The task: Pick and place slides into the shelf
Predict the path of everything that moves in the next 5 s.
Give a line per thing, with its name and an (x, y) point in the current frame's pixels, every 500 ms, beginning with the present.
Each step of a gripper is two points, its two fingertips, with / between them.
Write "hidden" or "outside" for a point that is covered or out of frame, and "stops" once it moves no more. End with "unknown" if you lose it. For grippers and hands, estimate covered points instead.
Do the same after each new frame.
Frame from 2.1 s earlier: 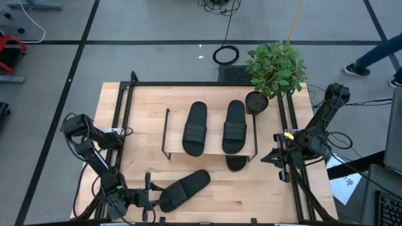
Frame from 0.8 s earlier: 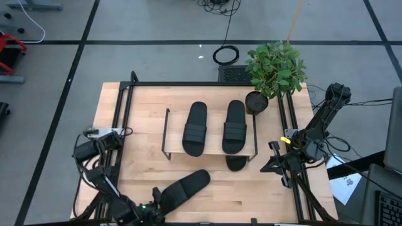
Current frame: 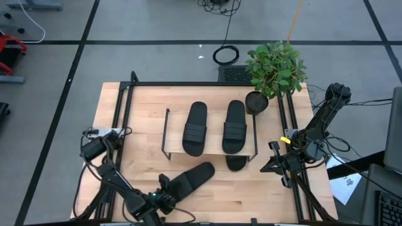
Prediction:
black slide sandal: (189, 183) (197, 188) (197, 179) (196, 169) (192, 156) (196, 150) (200, 149) (202, 151) stops
robot's left gripper: (180, 183)/(180, 190) (186, 186)/(186, 187) (192, 177)/(192, 177) (181, 171)/(181, 171) (183, 156)/(183, 156) (190, 152)/(190, 152) (196, 155)/(196, 155) (197, 156)/(198, 160) (196, 156)/(199, 165) (194, 163)/(196, 174) (193, 181)/(193, 183)

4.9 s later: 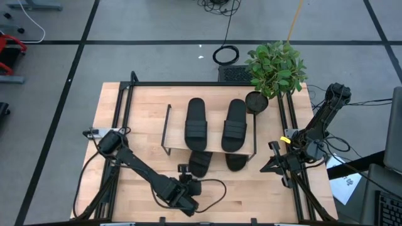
robot's left gripper: (194, 178)/(194, 184) (194, 181)/(194, 182) (196, 175)/(196, 175) (205, 172)/(205, 172) (200, 190)/(200, 190) (221, 186)/(221, 186) (202, 150)/(202, 150) (169, 142)/(169, 142) (155, 129)/(155, 129) (155, 135)/(155, 135) (160, 135)/(160, 135)
robot's right gripper: (261, 171)/(261, 171) (261, 171)/(261, 171) (261, 171)/(261, 171) (261, 171)/(261, 171) (261, 171)/(261, 171) (271, 177)/(271, 177) (270, 150)/(270, 150) (273, 148)/(273, 148) (265, 142)/(265, 142) (268, 153)/(268, 153) (260, 150)/(260, 150)

